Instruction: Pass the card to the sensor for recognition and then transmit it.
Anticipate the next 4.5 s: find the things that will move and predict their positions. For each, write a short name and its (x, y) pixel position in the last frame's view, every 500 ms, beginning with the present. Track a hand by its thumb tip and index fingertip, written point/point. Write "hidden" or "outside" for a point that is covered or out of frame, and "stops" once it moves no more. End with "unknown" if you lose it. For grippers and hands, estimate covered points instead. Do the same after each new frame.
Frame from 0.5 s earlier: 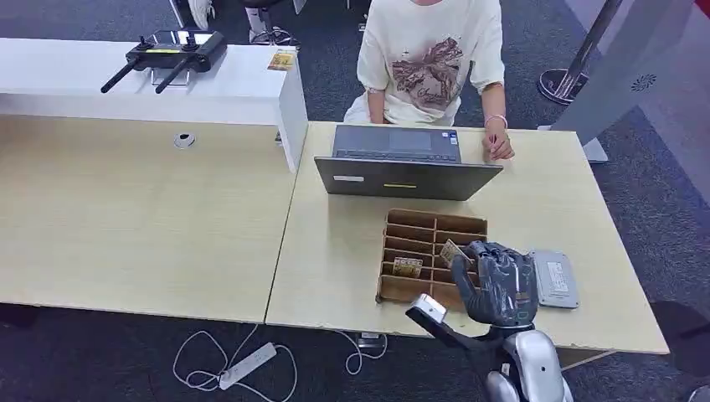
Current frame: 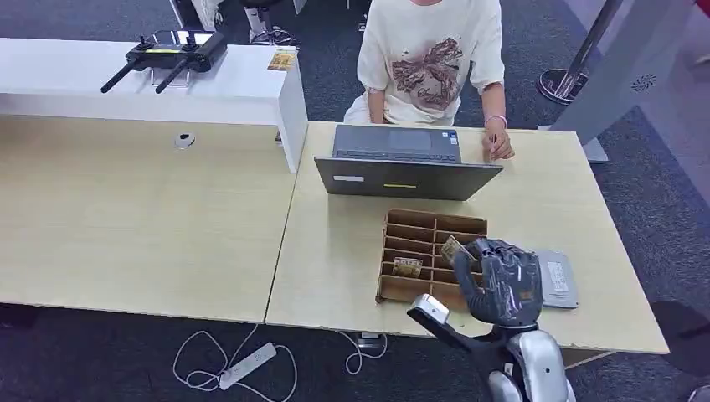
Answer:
gold hotel key card: (457, 251) (456, 222) (455, 194) (459, 146) (472, 108) (498, 68) (497, 66) (497, 71) (493, 78) (481, 97)
robot hand: (459, 255)/(469, 245) (458, 227)/(468, 216) (457, 198)/(467, 186) (462, 148)/(470, 135) (475, 108)/(484, 92) (499, 67)/(508, 48) (497, 64)/(507, 48) (503, 73)/(514, 51) (518, 80)/(521, 29) (524, 73)/(530, 3)
human hand: (486, 145)/(494, 157) (485, 145)/(493, 156) (485, 145)/(493, 156) (485, 144)/(492, 155) (484, 140)/(491, 150) (481, 132)/(490, 141) (473, 103)/(478, 114) (488, 75)/(481, 104) (490, 79)/(482, 99) (484, 91)/(476, 107)

